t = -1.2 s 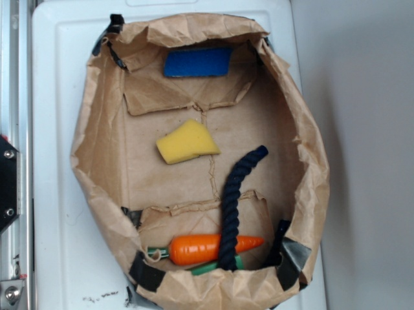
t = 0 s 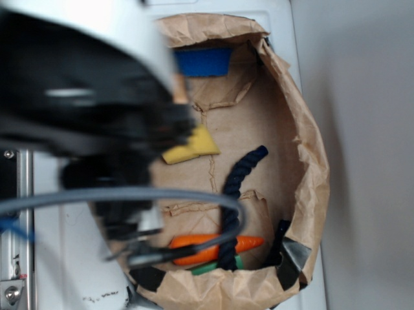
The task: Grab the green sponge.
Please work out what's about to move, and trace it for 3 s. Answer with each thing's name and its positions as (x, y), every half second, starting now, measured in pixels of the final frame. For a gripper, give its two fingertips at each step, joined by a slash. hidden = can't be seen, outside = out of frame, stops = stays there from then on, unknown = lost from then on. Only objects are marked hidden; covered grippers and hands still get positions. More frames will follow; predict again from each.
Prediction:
black robot gripper: (180, 90)/(165, 161) (194, 90)/(186, 164) (215, 99)/(210, 169) (230, 106)/(227, 171) (213, 108)/(210, 168) (196, 126)/(196, 157) (165, 136)/(165, 161)

